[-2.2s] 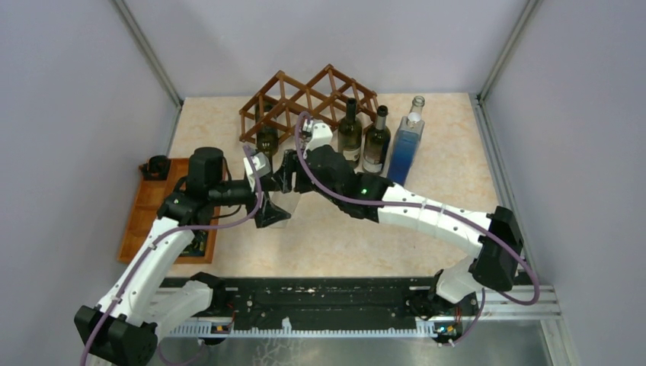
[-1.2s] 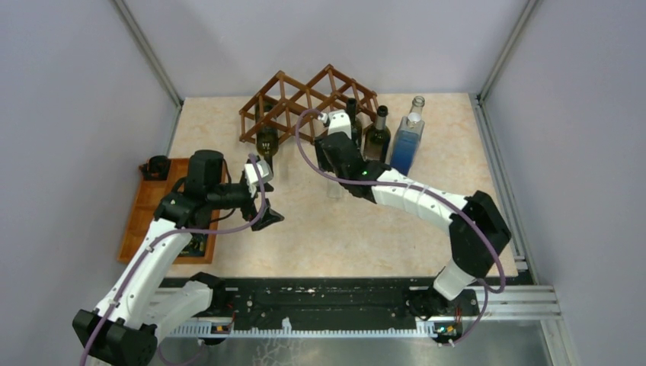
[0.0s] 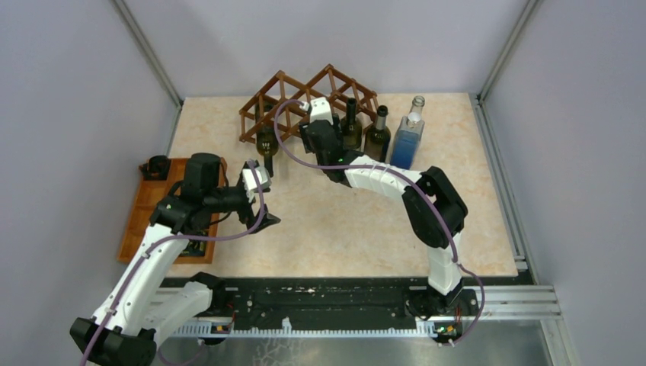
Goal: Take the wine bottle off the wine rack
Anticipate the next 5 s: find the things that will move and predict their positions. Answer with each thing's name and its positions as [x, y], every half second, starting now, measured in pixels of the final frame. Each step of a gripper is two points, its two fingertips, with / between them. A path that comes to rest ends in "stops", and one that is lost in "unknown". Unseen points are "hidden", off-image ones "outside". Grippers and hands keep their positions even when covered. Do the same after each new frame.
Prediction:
green wine bottle with cream label: [266, 135] [266, 135] [266, 135] [266, 135] [266, 135] [266, 135] [266, 135] [265, 136] [266, 140] [274, 158] [277, 162]
robot's left gripper: [270, 190]/[280, 219] [270, 192]/[280, 221] [269, 192]/[279, 221] [267, 181]/[280, 208] [225, 153]/[246, 170] [215, 164]/[237, 177] [214, 173]/[236, 185] [216, 171]/[237, 184] [216, 170]/[237, 185] [217, 171]/[238, 187] [220, 174]/[240, 193]
robot's right gripper: [312, 134]/[330, 130] [312, 135]/[330, 130] [310, 140]/[335, 134] [312, 130]/[343, 126] [284, 147]/[312, 140] [253, 175]/[273, 168] [256, 162]/[274, 158] [260, 167]/[271, 165] [269, 175]/[275, 173] [276, 192]/[283, 190] [287, 206]/[294, 204]

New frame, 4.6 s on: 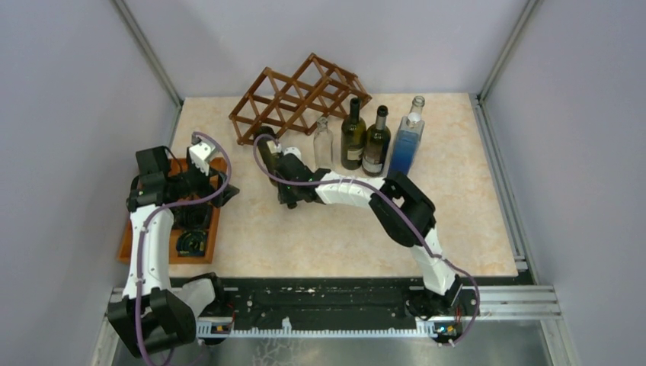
green wine bottle with cream label: [276, 163] [278, 161] [274, 187] [266, 209] [256, 214] [248, 218] [246, 218] [245, 203] [245, 190] [246, 187] [247, 184]
robot's left gripper: [218, 172]/[238, 189] [220, 174]/[240, 193] [228, 176]/[240, 206] [237, 190]/[239, 222] [238, 194]/[238, 225] [237, 190]/[238, 221] [237, 196]/[237, 223] [236, 189]/[241, 217] [238, 184]/[248, 210] stops
robot's right gripper: [279, 197]/[287, 196] [285, 203]/[293, 201] [282, 217]/[288, 214] [290, 242]/[296, 238] [280, 240]/[286, 235] [270, 247]/[276, 242] [263, 249]/[275, 236] [266, 201]/[289, 187] [270, 183]/[295, 173] [247, 172]/[272, 162] [246, 167]/[265, 160]

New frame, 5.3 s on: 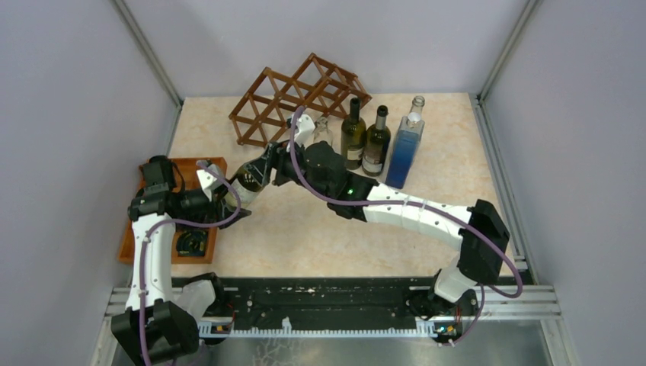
green wine bottle with cream label: [247, 183] [247, 184] [261, 197] [316, 195] [348, 168] [352, 163] [349, 160] [349, 160] [363, 167] [388, 178] [390, 180]
blue square glass bottle: [404, 153] [404, 153] [404, 153] [404, 153] [404, 153] [404, 153] [404, 153] [404, 153] [427, 162] [464, 177] [465, 178]
brown wine bottle with silver neck: [376, 145] [376, 145] [376, 145] [376, 145] [376, 145] [376, 145] [376, 145] [376, 145] [378, 137] [382, 124] [385, 123]
robot's left gripper: [241, 187]/[251, 210] [241, 187]/[251, 210] [240, 182]/[251, 209] [234, 174]/[248, 199] [232, 174]/[247, 197] [230, 172]/[246, 195] [229, 171]/[245, 194] [230, 172]/[246, 194] [229, 171]/[246, 192] [216, 159]/[236, 173] [221, 164]/[240, 180]
robot's right gripper: [245, 165]/[261, 159] [248, 160]/[255, 157] [260, 166]/[267, 164] [315, 168]/[323, 165] [346, 146]/[355, 144] [349, 142]/[357, 140] [346, 136]/[354, 135] [334, 137]/[365, 132] [350, 129]/[383, 127] [418, 150]/[445, 166] [403, 157]/[429, 170]

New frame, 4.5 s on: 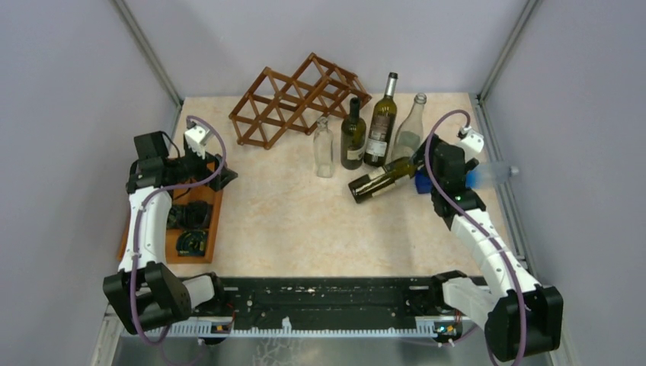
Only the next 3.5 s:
robot's left gripper: [216, 159]/[236, 173] [221, 164]/[240, 180] [221, 160]/[241, 172] [223, 167]/[244, 174] [225, 171]/[246, 176] [223, 171]/[245, 177] [230, 176]/[254, 184] [229, 171]/[253, 178]
robot's right gripper: [418, 150]/[445, 166] [403, 156]/[429, 170] [425, 156]/[450, 174] [443, 160]/[468, 179] [444, 160]/[471, 176] [443, 181]/[469, 196] [426, 174]/[455, 182] [425, 173]/[454, 181]

